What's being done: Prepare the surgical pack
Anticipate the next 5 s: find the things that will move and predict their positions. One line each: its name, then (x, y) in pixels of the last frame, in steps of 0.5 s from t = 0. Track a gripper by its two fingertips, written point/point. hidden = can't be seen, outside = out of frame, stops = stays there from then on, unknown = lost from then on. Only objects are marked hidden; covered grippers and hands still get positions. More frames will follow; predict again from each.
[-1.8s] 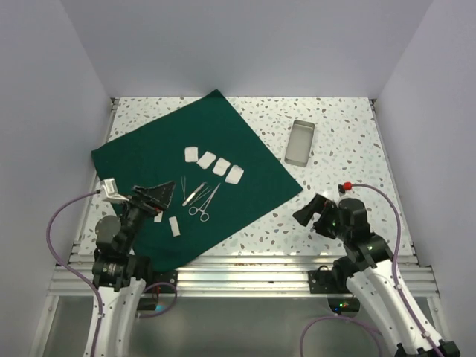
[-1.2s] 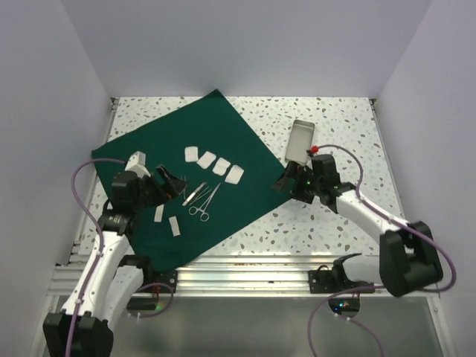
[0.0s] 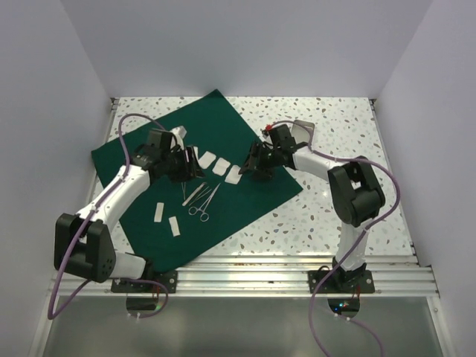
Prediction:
white gauze square: (191, 154) hidden hidden (191, 154) (191, 154) (192, 154) (190, 152) (194, 151) (201, 154) (205, 157) (206, 158)
robot's left gripper: (192, 178)/(204, 175) (192, 174)/(204, 171) (193, 159)/(203, 158) (175, 152)/(185, 149) (184, 156)/(191, 154) (189, 155)/(192, 154) (188, 153)/(188, 153) (189, 148)/(189, 148) (200, 153)/(200, 153) (203, 156)/(203, 156) (203, 157)/(203, 157)
robot's right gripper: (240, 173)/(251, 178) (237, 178)/(247, 182) (239, 179)/(250, 183) (248, 180)/(258, 183) (268, 177)/(279, 182) (268, 178)/(278, 183) stops

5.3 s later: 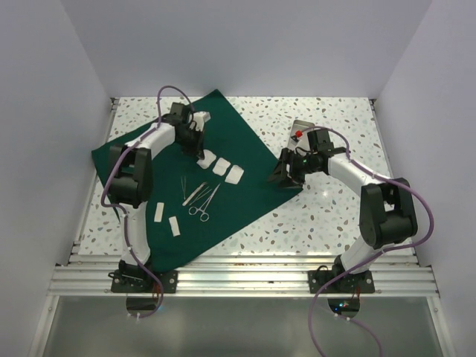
robot's left gripper: (204, 158)/(204, 158) (203, 158)/(203, 158) (201, 156)/(201, 156) (203, 155)/(203, 155) (206, 161)/(206, 161) (205, 157)/(205, 157) (204, 158)/(204, 158) (193, 153)/(204, 156) (207, 155)/(216, 159) stops

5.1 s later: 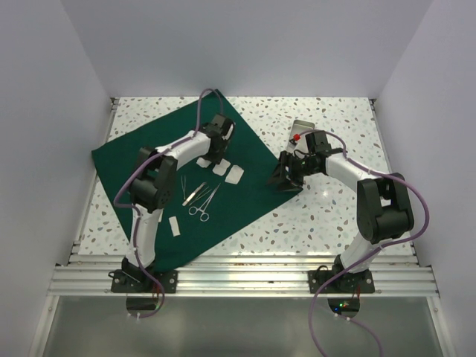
white gauze square: (206, 158) (206, 158) (208, 157) (220, 153) (234, 156) (234, 158) (253, 153) (287, 143) (297, 149) (298, 153) (299, 153)
white gauze square: (207, 160) (207, 160) (208, 157) (220, 154) (234, 157) (234, 159) (253, 154) (287, 143) (297, 150) (298, 153) (299, 154)
robot's left gripper: (207, 159)/(215, 162) (208, 159)/(210, 160) (210, 155)/(210, 155) (222, 156)/(222, 156) (232, 154)/(232, 154) (232, 157)/(232, 157) (230, 158)/(230, 157) (207, 146)/(218, 143) (205, 161)/(216, 158) (204, 162)/(219, 160) (210, 161)/(223, 163)
robot's right gripper: (267, 184)/(276, 189) (267, 184)/(276, 189) (265, 180)/(274, 186) (248, 163)/(253, 168) (237, 165)/(238, 168) (236, 164)/(235, 166) (233, 162)/(233, 162) (283, 137)/(283, 137) (296, 152)/(296, 152) (293, 152)/(298, 155) (292, 142)/(304, 147)

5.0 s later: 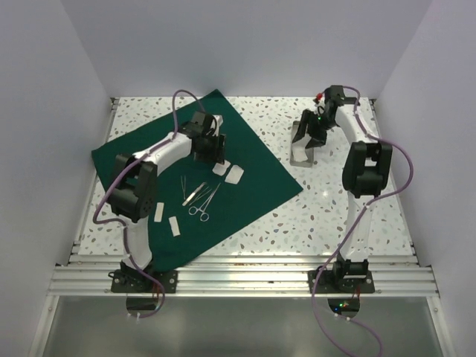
white gauze square: (221, 167) (221, 167) (221, 167) (220, 167) (223, 169) (232, 173) stops
robot's left gripper: (210, 161)/(223, 162) (224, 160)/(230, 162) (221, 165)/(228, 167) (222, 167)/(224, 168) (222, 169)/(222, 169) (231, 172)/(231, 172) (235, 172)/(235, 172) (232, 175)/(239, 176) (235, 176)/(241, 178) (234, 177)/(240, 179) (236, 177)/(238, 178)
robot's right gripper: (293, 142)/(305, 147) (285, 162)/(299, 165) (288, 172)/(302, 175) (287, 171)/(301, 175) (287, 172)/(301, 175) (286, 174)/(299, 177) stops

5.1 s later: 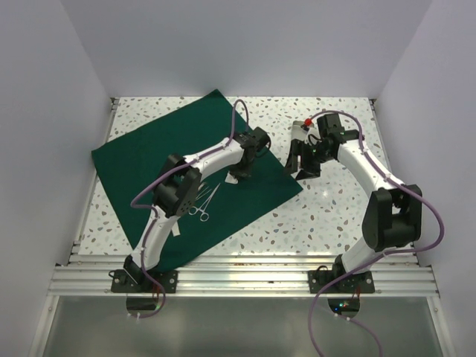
white gauze square: (234, 174) (234, 174) (231, 153) (234, 160) (238, 162) (240, 162) (251, 156) (293, 139) (297, 129) (301, 132) (302, 136)
white gauze square: (234, 175) (234, 175) (231, 154) (234, 161) (238, 163) (240, 163) (251, 157) (293, 139) (297, 130) (301, 133) (302, 136)
robot's left gripper: (236, 177)/(237, 177) (236, 177)/(236, 177) (231, 154)/(231, 154) (234, 162)/(234, 162) (238, 165)/(238, 165) (237, 166)/(237, 166) (213, 159)/(230, 159) (209, 166)/(225, 166) (206, 165)/(221, 165) (205, 170)/(221, 169) (205, 170)/(220, 169)
robot's right gripper: (283, 175)/(295, 178) (280, 174)/(292, 178) (266, 156)/(276, 163) (235, 153)/(247, 164) (236, 152)/(246, 162) (239, 163)/(241, 165) (254, 151)/(254, 151) (295, 134)/(295, 134) (301, 126)/(301, 126) (307, 128)/(307, 128) (305, 139)/(306, 139)

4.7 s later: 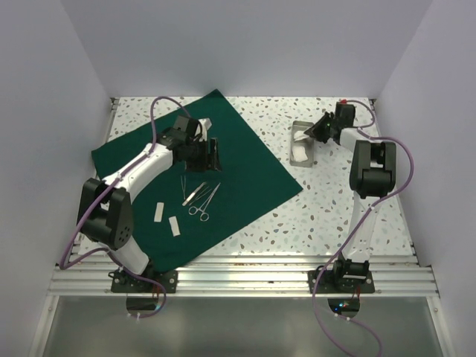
narrow white strip: (159, 212) (159, 212) (159, 212) (159, 212) (159, 212) (159, 212) (159, 212) (163, 205) (169, 195) hidden hidden
robot's left gripper: (205, 170)/(220, 169) (203, 172)/(218, 171) (176, 182)/(194, 179) (149, 202)/(162, 197) (150, 211)/(162, 207) (154, 210)/(167, 207) (156, 209)/(162, 207) (159, 207)/(161, 207) (168, 189)/(171, 188) (179, 187)/(181, 184) (181, 190)/(185, 187)
robot's right gripper: (306, 133)/(306, 133) (305, 136)/(307, 137) (295, 127)/(308, 135) (260, 130)/(275, 134) (247, 171)/(262, 173) (246, 172)/(260, 174) (246, 176)/(260, 178) (236, 180)/(250, 180) (207, 194)/(219, 192) (181, 200)/(191, 196) (182, 199)/(183, 199)

